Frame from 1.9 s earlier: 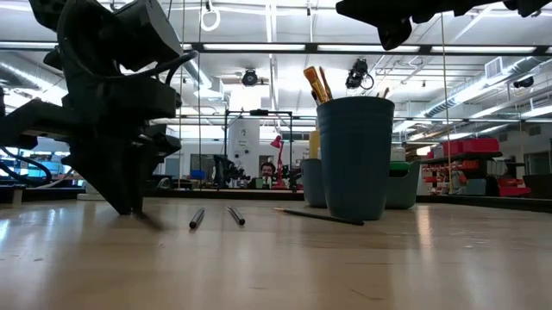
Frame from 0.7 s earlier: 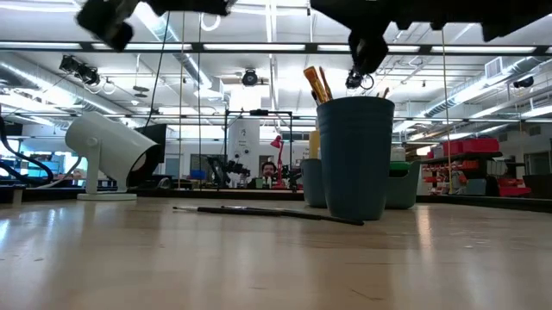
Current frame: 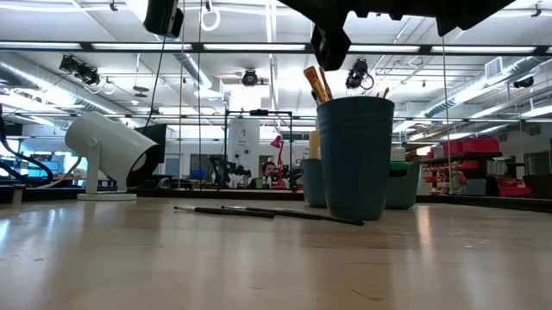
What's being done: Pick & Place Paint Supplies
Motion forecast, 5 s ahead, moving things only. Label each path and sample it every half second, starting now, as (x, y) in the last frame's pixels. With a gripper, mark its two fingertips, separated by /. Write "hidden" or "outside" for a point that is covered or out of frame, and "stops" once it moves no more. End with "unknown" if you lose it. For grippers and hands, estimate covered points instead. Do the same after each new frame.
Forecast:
short black paintbrush: hidden hidden hidden (326, 45) (332, 71) hidden hidden hidden hidden hidden hidden
robot's left gripper: outside outside outside outside outside (266, 2)/(264, 4) (265, 15)/(263, 16) (269, 27)/(269, 27) (251, 80)/(250, 80) (182, 170)/(172, 170) (178, 194)/(166, 195)
robot's right gripper: outside outside/(267, 3) outside (308, 7)/(308, 9) (322, 37)/(322, 39) (326, 76)/(326, 79) (322, 57)/(322, 66) outside/(315, 10) outside/(298, 14) stops

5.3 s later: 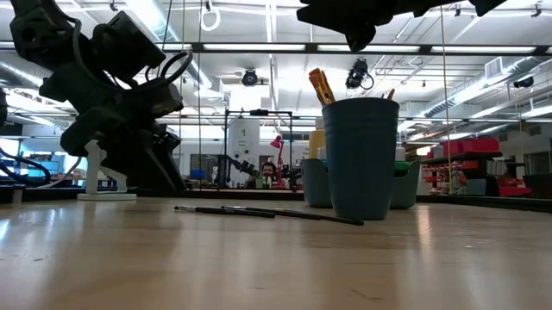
black paintbrush with silver ferrule: (225, 212) (225, 212) (226, 211) (234, 190) (248, 110) hidden (328, 4) (326, 18) (326, 38) (332, 38) (344, 60)
black paintbrush with silver ferrule: (272, 212) (272, 212) (275, 211) (292, 209) (305, 207) stops
long black paintbrush with gold ferrule: (319, 217) (319, 217) (322, 217) (330, 216) (318, 215) (310, 215) stops
robot's left gripper: (182, 191)/(171, 193) (187, 190)/(178, 191) (181, 220)/(173, 224) (173, 216)/(173, 216) (210, 74)/(209, 74) outside outside (274, 1)/(274, 2) outside outside outside
robot's right gripper: (301, 0)/(298, 17) (301, 0)/(298, 17) (301, 0)/(299, 17) (302, 4)/(299, 20) (301, 3)/(300, 25) outside/(280, 16) outside/(277, 22) (285, 1)/(280, 27) (289, 14)/(288, 18) (300, 13)/(299, 15) (316, 40)/(316, 41)

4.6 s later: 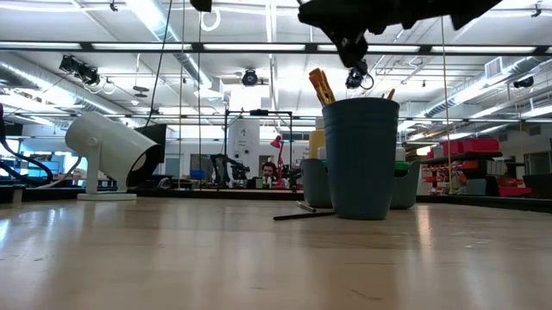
black paintbrush with silver ferrule: (333, 37) (347, 65) hidden hidden hidden hidden hidden hidden hidden hidden hidden
long black paintbrush with gold ferrule: (310, 215) (310, 215) (310, 215) (310, 215) (310, 215) (309, 215) (308, 215) (306, 214) (304, 214) (300, 213) (288, 213)
robot's left gripper: outside outside (259, 0)/(265, 1) (261, 43)/(266, 43) (269, 124)/(272, 122) (302, 174)/(311, 166) (286, 218)/(299, 219) (271, 234)/(274, 235) (271, 226)/(276, 227) (269, 230)/(270, 230) (260, 195)/(260, 196)
robot's right gripper: (302, 14)/(301, 16) (324, 50)/(323, 51) (339, 58)/(338, 60) (339, 56)/(338, 63) (339, 47)/(337, 55) (338, 53)/(336, 66) (338, 51)/(336, 63) (338, 51)/(336, 64) (337, 45)/(335, 56) (333, 35)/(332, 48) (334, 34)/(331, 47)

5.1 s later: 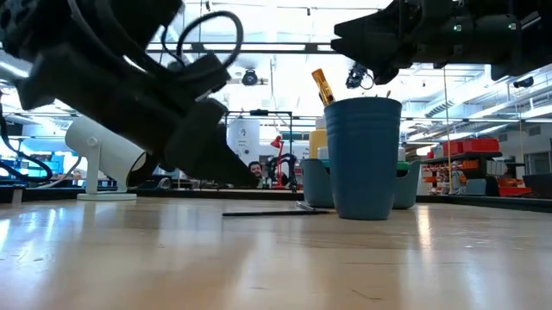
long black paintbrush with gold ferrule: (285, 213) (279, 212) (282, 211) (286, 211) (279, 185) (231, 76) hidden hidden hidden (230, 215) (203, 216)
robot's left gripper: (256, 187)/(256, 187) (280, 179)/(287, 178) (287, 223)/(299, 226) (290, 230)/(291, 230) (274, 199)/(275, 199) (219, 89)/(220, 89) outside outside outside outside (245, 65)/(244, 61)
robot's right gripper: (335, 30)/(331, 44) (337, 20)/(332, 35) (337, 21)/(332, 36) (337, 21)/(332, 36) (337, 22)/(332, 38) (342, 13)/(333, 30) outside/(303, 0) outside outside outside outside

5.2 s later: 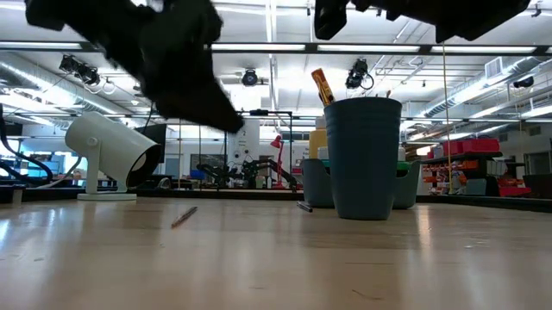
long black paintbrush with gold ferrule: (185, 217) (179, 215) (174, 214) (172, 214) (169, 214) (160, 214) (152, 214) (148, 214) (152, 214) (160, 214) (167, 210)
robot's left gripper: (236, 126)/(241, 119) (203, 201)/(215, 201) (205, 215)/(211, 217) (200, 224)/(210, 227) (176, 232)/(185, 232) (178, 223)/(179, 223) (184, 162)/(184, 162) (164, 230)/(174, 235) (164, 229)/(165, 229) (188, 122)/(188, 122) (125, 174)/(125, 172)

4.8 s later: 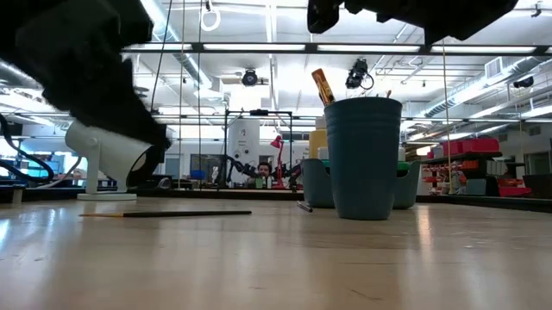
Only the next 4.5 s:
long black paintbrush with gold ferrule: (165, 214) (172, 204) (179, 193) (185, 183) (245, 60) (316, 15) (345, 2) (355, 6) (367, 19) (362, 45)
robot's left gripper: (170, 141)/(171, 140) (94, 182)/(92, 179) (83, 224)/(83, 227) (104, 192)/(104, 192) (158, 48)/(158, 48) (217, 14)/(217, 14) (254, 5)/(254, 5) (258, 10)/(258, 10) (271, 19)/(271, 19) (273, 20)/(273, 20)
robot's right gripper: outside outside outside outside outside/(280, 1) outside (313, 23)/(308, 48) (318, 15)/(312, 42) (317, 7)/(312, 35) (315, 29)/(314, 32)

